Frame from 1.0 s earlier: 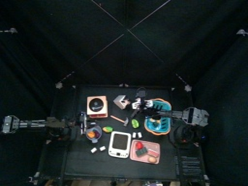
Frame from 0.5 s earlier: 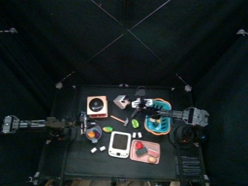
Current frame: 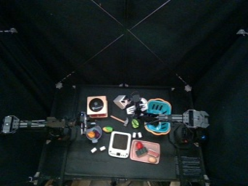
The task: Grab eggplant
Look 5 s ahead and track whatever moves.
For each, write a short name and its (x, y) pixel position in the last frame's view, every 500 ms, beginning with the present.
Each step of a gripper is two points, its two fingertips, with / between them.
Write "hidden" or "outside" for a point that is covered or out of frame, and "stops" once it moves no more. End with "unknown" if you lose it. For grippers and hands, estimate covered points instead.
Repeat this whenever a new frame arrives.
robot's left gripper: (98, 120)/(98, 127) (98, 120)/(98, 127) (98, 120)/(98, 127) (98, 120)/(98, 127) (97, 126)/(97, 133) (96, 132)/(94, 141) (98, 132)/(95, 141) (98, 129)/(96, 138) stops
robot's right gripper: (129, 105)/(137, 102) (126, 112)/(133, 109) (122, 120)/(130, 116) (118, 124)/(124, 119) (115, 126)/(121, 119) (117, 127)/(122, 121) stops

